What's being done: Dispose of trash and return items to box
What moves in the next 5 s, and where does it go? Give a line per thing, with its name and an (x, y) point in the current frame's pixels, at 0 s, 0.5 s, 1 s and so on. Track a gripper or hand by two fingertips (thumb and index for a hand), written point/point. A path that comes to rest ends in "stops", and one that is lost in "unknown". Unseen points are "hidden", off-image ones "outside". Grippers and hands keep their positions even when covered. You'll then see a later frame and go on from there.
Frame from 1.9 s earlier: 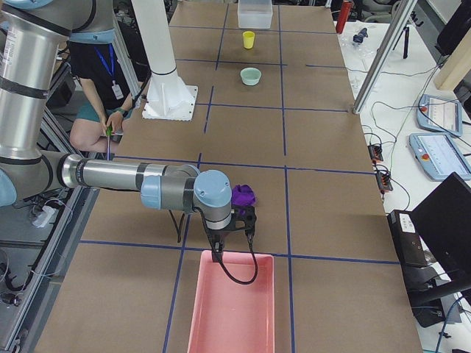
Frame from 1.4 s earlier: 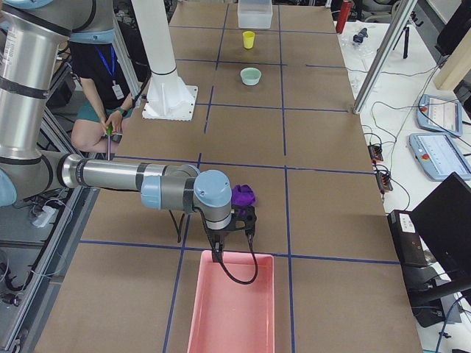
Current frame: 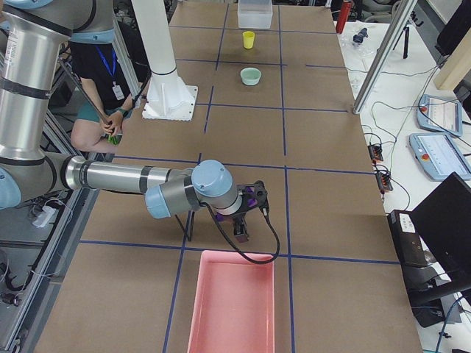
yellow cup: (249, 40) (249, 40) (249, 40) (249, 40) (249, 40) (249, 40) (254, 26) (259, 13) (262, 3) (260, 5) (258, 8)
green-handled reacher tool: (87, 97) (87, 99) (88, 101) (85, 108) (80, 120) (74, 132) (70, 145) (67, 157) (68, 166) (82, 162) (96, 158)
robot's left gripper: outside (276, 4)/(268, 8) (265, 17)/(261, 23) (255, 26)/(254, 31) (251, 32)/(250, 36) (249, 36)/(248, 39) (248, 37)/(248, 38) (254, 22)/(254, 22) outside outside (261, 2)/(260, 3)

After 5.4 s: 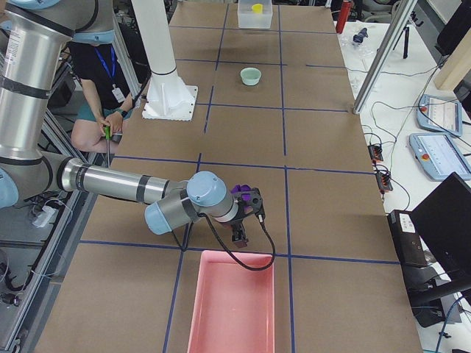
purple cloth: (236, 203) (236, 203) (236, 203) (237, 203) (240, 206) (246, 227) (255, 265) (256, 294) (243, 306) (238, 310) (238, 310)
green-handled reacher tool: (108, 154) (107, 153) (106, 152) (105, 151) (105, 150) (105, 147) (106, 142) stops
robot's left gripper: outside/(262, 2) outside outside outside outside outside outside outside outside (281, 3)/(276, 9) (270, 41)/(269, 46)
robot's right gripper: (241, 215)/(246, 240) (256, 193)/(258, 214) (250, 181)/(251, 197) (241, 197)/(241, 202) (244, 189)/(244, 189) (240, 210)/(240, 210) (252, 251)/(252, 251) (254, 282)/(254, 282) (252, 263)/(256, 279) (266, 200)/(271, 224) (265, 194)/(270, 218)

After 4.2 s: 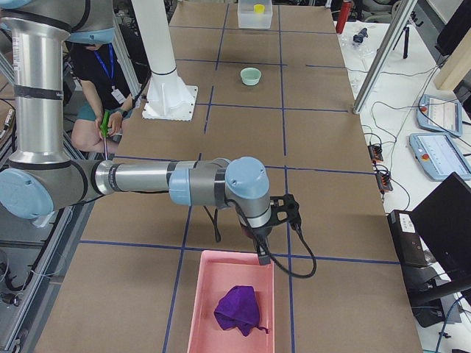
green-handled reacher tool: (105, 140) (105, 139) (105, 138) (105, 140) (105, 141) (105, 141) (105, 141) (112, 130) (118, 119) stops
hand on the left: (103, 130)/(102, 138) (103, 130)/(101, 138) (102, 130)/(101, 138) (103, 130)/(101, 137) (103, 128)/(101, 135) (102, 122)/(100, 130) (102, 118)/(99, 126) (109, 119)/(107, 126) (114, 118)/(114, 124) (111, 107)/(112, 113) (108, 96)/(110, 102)
hand on the right: (108, 125)/(109, 135) (109, 125)/(110, 135) (110, 125)/(111, 135) (110, 125)/(110, 135) (107, 123)/(107, 132) (100, 116)/(101, 124) (95, 112)/(96, 119) (101, 104)/(102, 113) (105, 96)/(105, 105) (105, 93)/(102, 100) (105, 91)/(99, 94)
robot's left gripper: outside (279, 14)/(276, 20) (264, 52)/(264, 56) (253, 68)/(255, 72) (250, 75)/(251, 77) (251, 71)/(251, 74) (251, 70)/(251, 73) (250, 73)/(250, 75) (254, 68)/(254, 68) (272, 37)/(272, 38) outside
robot's right gripper: (259, 236)/(265, 260) (266, 194)/(271, 218) (263, 196)/(268, 220) (261, 198)/(266, 222) stops

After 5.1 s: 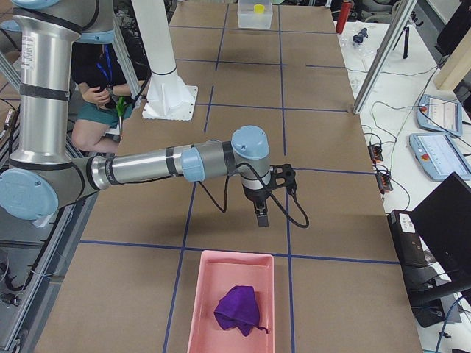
pale green bowl: hidden hidden hidden (250, 1) (251, 2) (256, 2) (260, 4) (259, 7) stops
robot's left gripper: outside outside outside outside outside outside outside outside/(269, 2) outside/(263, 4) outside/(260, 2) outside/(259, 3)
robot's right gripper: (260, 200)/(264, 225) (260, 201)/(264, 225) (261, 201)/(265, 225) (261, 205)/(265, 229) (258, 207)/(262, 231) (255, 209)/(260, 233) (250, 214)/(253, 239) (246, 215)/(248, 241) (241, 212)/(242, 237) stops

